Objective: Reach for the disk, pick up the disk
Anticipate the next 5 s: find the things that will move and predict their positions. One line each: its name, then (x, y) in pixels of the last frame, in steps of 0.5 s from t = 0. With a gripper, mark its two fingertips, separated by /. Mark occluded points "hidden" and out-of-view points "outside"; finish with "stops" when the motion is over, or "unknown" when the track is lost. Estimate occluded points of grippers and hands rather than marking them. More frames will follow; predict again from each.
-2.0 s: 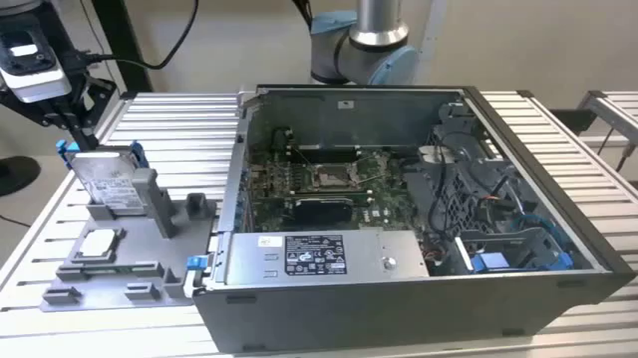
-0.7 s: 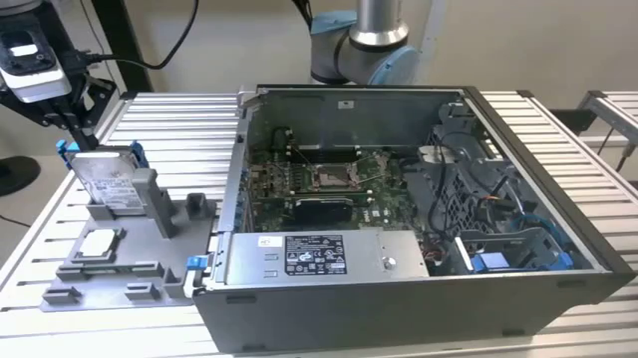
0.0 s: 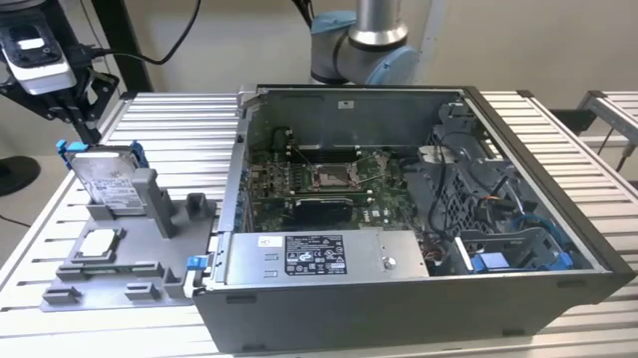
black two-finger gripper: (90, 143)/(96, 142) (81, 139)/(87, 138) (73, 137)/(79, 136) (65, 138)/(71, 137) stops

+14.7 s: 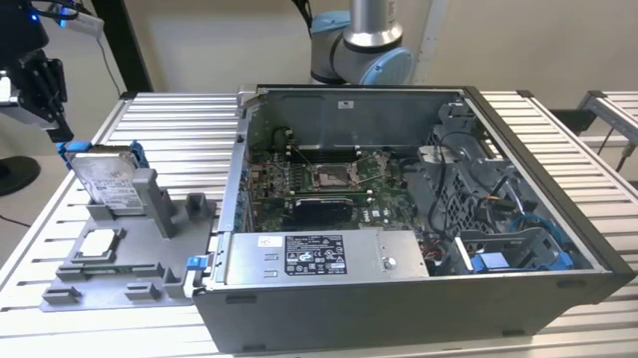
black two-finger gripper: (63, 141)/(66, 138) (63, 142)/(66, 139) (63, 142)/(66, 139) (63, 143)/(66, 139) (61, 145)/(68, 137) (56, 148)/(70, 132) (55, 150)/(71, 131) (55, 151)/(72, 132) (58, 154)/(75, 136) (62, 156)/(78, 137) (66, 158)/(81, 139)

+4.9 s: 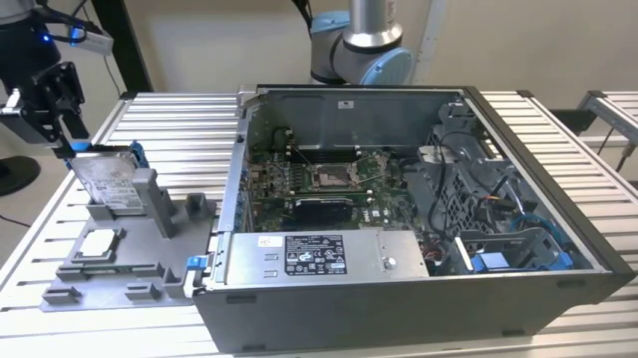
black two-finger gripper: (66, 157)/(81, 138) (69, 160)/(83, 141) (71, 163)/(86, 144) (74, 166)/(88, 146) (77, 169)/(91, 149) (81, 173)/(95, 154) (85, 178)/(99, 158) (87, 181)/(101, 161) (89, 184)/(103, 164) stops

